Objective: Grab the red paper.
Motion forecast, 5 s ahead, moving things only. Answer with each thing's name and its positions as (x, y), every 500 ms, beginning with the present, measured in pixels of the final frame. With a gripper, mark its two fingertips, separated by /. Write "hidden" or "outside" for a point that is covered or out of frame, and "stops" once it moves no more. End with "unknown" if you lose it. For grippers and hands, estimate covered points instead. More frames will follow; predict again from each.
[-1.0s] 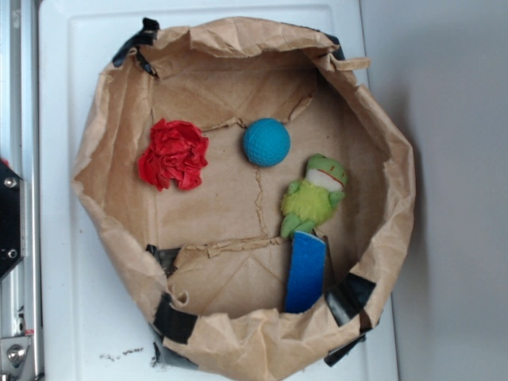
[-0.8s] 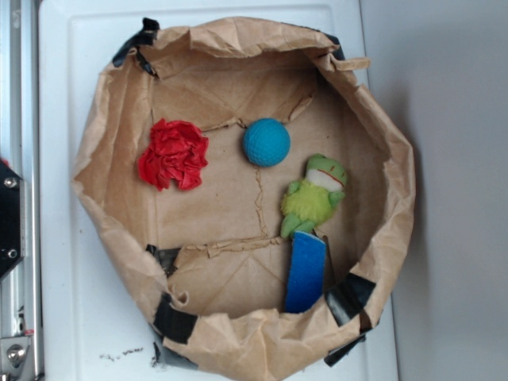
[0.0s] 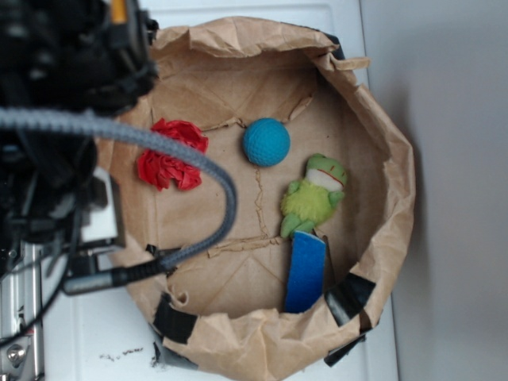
crumpled red paper: (173, 155) (173, 155) (173, 155) (173, 155) (173, 156) (180, 157) (206, 164) (219, 159) stops
black robot gripper: (97, 181)/(94, 83) (133, 186)/(128, 90) (221, 202)/(220, 119) (174, 183)/(175, 109) (141, 168)/(152, 99) (149, 190)/(156, 121) (179, 197)/(176, 133) (187, 184)/(182, 141) (181, 157)/(176, 111) (215, 178)/(196, 118) (224, 211)/(206, 138)

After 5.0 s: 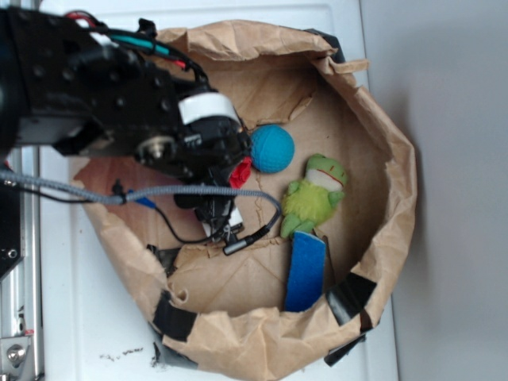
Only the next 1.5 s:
crumpled red paper: (220, 161) (230, 166) (237, 167) (237, 163)
black robot gripper: (224, 211)/(206, 138) (224, 201)/(213, 149) (221, 190)/(214, 151) (212, 178)/(204, 141)

